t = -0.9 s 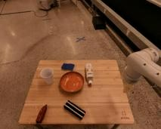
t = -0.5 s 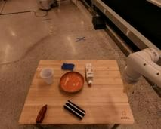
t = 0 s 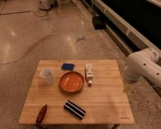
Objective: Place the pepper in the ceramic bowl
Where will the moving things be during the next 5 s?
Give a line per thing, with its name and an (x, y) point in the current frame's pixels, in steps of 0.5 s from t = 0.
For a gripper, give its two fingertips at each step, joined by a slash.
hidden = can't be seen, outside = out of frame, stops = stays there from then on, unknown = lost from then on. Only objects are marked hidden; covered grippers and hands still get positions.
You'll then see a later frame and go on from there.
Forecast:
robot's right gripper: (124, 92)/(120, 77) (124, 92)/(120, 77) (124, 92)/(120, 77) (124, 92)/(120, 77) (106, 96)/(98, 82) (89, 105)/(77, 92) (82, 113)/(68, 102) (82, 113)/(68, 102) (78, 105)/(64, 96) (67, 102)/(53, 96) (52, 107)/(38, 102)

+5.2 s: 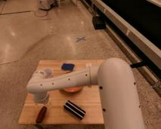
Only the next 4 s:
dark red pepper: (42, 114) (42, 114) (42, 115) (42, 115) (48, 107) (58, 94) (67, 84) (72, 77) (73, 77)
robot's right gripper: (49, 108)/(35, 104) (49, 110)/(34, 107) (47, 111)/(39, 110) (44, 109)/(42, 109) (48, 100)/(47, 100) (58, 88)/(57, 87) (68, 77)/(67, 76) (75, 74)/(70, 70) (78, 75)/(69, 69)

